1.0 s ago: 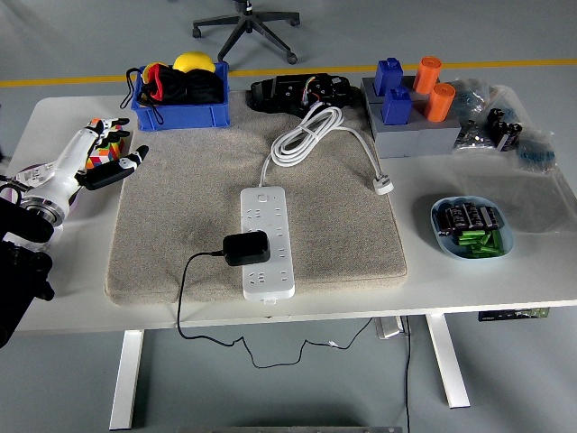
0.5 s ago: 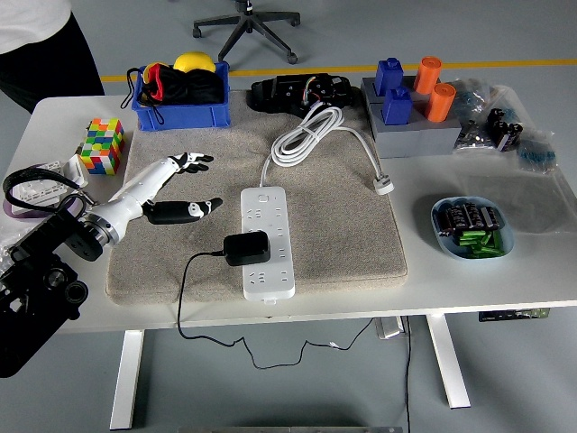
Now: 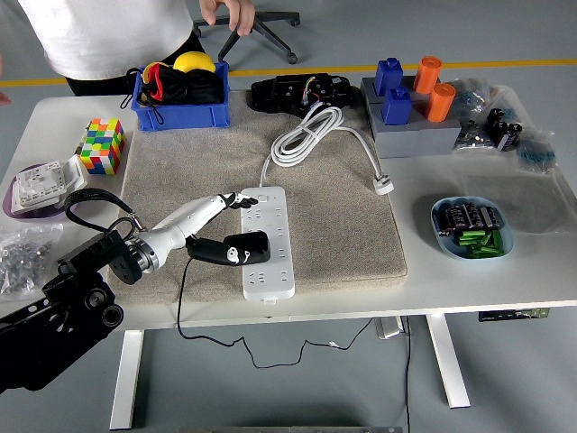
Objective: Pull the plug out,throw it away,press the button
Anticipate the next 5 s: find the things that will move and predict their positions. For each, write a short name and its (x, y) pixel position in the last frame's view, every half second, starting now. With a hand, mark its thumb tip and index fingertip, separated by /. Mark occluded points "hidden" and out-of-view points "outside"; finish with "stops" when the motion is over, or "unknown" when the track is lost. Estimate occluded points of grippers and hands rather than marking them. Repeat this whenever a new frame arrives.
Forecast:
black power adapter plug: (246, 248) (246, 248) (246, 248) (246, 248) (248, 236) (230, 216) (201, 213) (188, 218) stops
white and black robot hand: (255, 257)/(257, 201) (243, 266)/(259, 215) (246, 267)/(258, 228) (247, 267)/(256, 231) (248, 253)/(256, 219) (231, 233)/(236, 199) (207, 227)/(210, 192) (208, 225)/(211, 182) (239, 208)/(241, 162) (264, 198)/(275, 180) (261, 203)/(271, 192)
human hand with watch on the right: (211, 23)/(233, 29) (242, 165)/(294, 178) (237, 191)/(289, 203) (236, 197)/(288, 209) (237, 196)/(288, 209) (241, 193)/(289, 206) (249, 188)/(291, 201) (256, 185)/(288, 198) stops
human hand on the left: (9, 101)/(1, 70) (39, 18)/(61, 26) (68, 5)/(82, 9) (72, 3)/(92, 11) (76, 4)/(98, 13) (79, 8)/(102, 18) (82, 14)/(105, 23) (85, 18)/(107, 28) (87, 20)/(108, 30) (87, 23)/(109, 32) (89, 25)/(110, 33)

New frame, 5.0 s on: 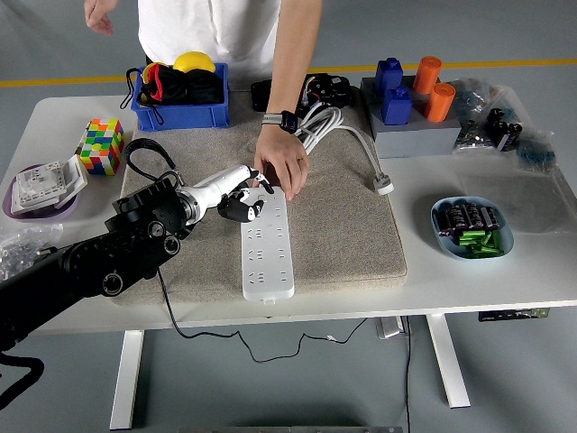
white and black robot hand: (261, 203)/(271, 192) (252, 207)/(263, 199) (255, 207)/(265, 199) (255, 184)/(266, 174) (188, 145)/(191, 125) (133, 148)/(118, 109) (114, 134)/(90, 106) (114, 134)/(89, 108) (117, 139)/(93, 112) (119, 140)/(96, 112) (120, 134)/(96, 106)
human hand with watch on the right: (255, 185)/(288, 198) (254, 185)/(287, 198) (256, 186)/(288, 199) (256, 185)/(288, 198) (254, 165)/(292, 177) (175, 9)/(187, 13) outside outside outside outside outside
human hand on the left: (89, 25)/(110, 33) (90, 28)/(110, 37) (94, 29)/(114, 37) (102, 23)/(123, 31) outside outside outside outside outside outside outside

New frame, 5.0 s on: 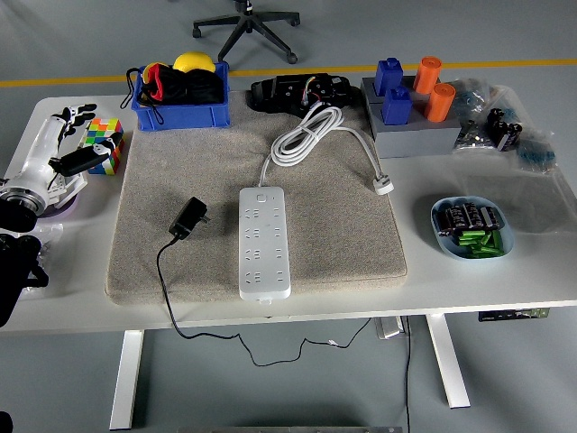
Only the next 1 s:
white and black robot hand: (120, 134)/(96, 106) (111, 116)/(87, 87) (114, 129)/(90, 101)

